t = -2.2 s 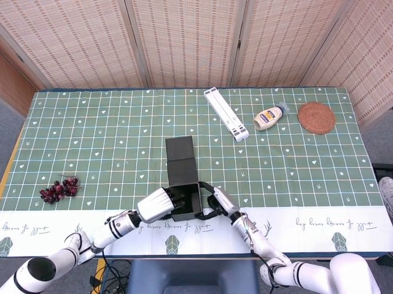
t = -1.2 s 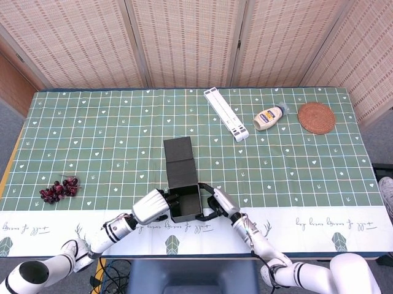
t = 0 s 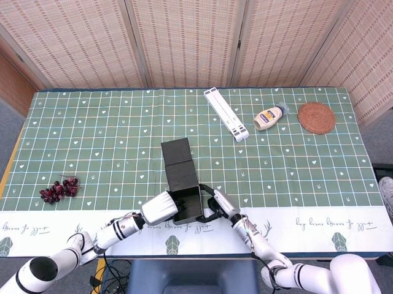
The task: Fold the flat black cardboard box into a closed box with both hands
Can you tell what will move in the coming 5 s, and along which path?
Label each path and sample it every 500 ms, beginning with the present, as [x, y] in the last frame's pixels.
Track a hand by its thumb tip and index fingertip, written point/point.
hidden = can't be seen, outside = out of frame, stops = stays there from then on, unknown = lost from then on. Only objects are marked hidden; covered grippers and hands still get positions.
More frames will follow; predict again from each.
black cardboard box: [182, 183] [182, 184] [185, 179] [187, 173] [177, 170] [175, 174] [175, 176] [175, 176] [176, 175] [178, 174] [179, 173]
left hand: [174, 217]/[184, 201] [174, 218]/[184, 202] [171, 215]/[183, 195] [169, 213]/[186, 188] [161, 209]/[174, 174] [155, 210]/[164, 169] [150, 214]/[153, 168] [153, 218]/[150, 173] [163, 217]/[159, 176] [169, 211]/[163, 172] [172, 212]/[164, 174]
right hand: [196, 219]/[199, 186] [196, 219]/[199, 186] [196, 215]/[201, 182] [195, 210]/[202, 178] [184, 205]/[192, 174] [185, 211]/[190, 176] [196, 211]/[198, 170] [209, 197]/[212, 152] [217, 189]/[223, 141] [222, 188]/[229, 140] [225, 188]/[233, 140]

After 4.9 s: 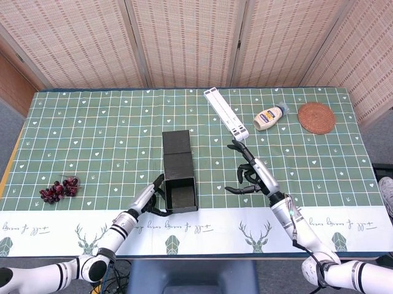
black cardboard box: [179, 173] [180, 172] [179, 170] [178, 168] [182, 172] [194, 186] [194, 198] [189, 199] [182, 196] [174, 193] [173, 191]
left hand: [172, 213]/[164, 174] [174, 211]/[165, 173] [176, 208]/[165, 177] [172, 209]/[162, 175] [172, 218]/[164, 180] [179, 227]/[176, 189] [179, 224]/[177, 187] [173, 213]/[174, 179] [168, 205]/[164, 172] [161, 205]/[160, 166] [156, 208]/[154, 167]
right hand: [225, 188]/[232, 140] [227, 187]/[235, 141] [225, 188]/[233, 142] [222, 184]/[229, 142] [209, 180]/[214, 140] [193, 175]/[193, 137] [181, 177]/[180, 139] [176, 192]/[170, 150] [177, 200]/[162, 163] [178, 202]/[160, 169] [181, 202]/[163, 172]

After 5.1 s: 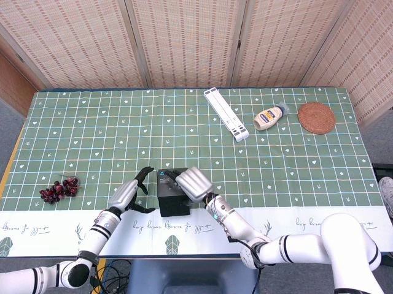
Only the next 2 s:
left hand: [155, 209]/[152, 168] [156, 212]/[154, 170] [149, 207]/[147, 163] [129, 201]/[124, 155] [88, 208]/[76, 165]
right hand: [182, 202]/[164, 172] [184, 198]/[170, 178] [192, 194]/[181, 176] [219, 187]/[212, 172] [273, 193]/[268, 177]

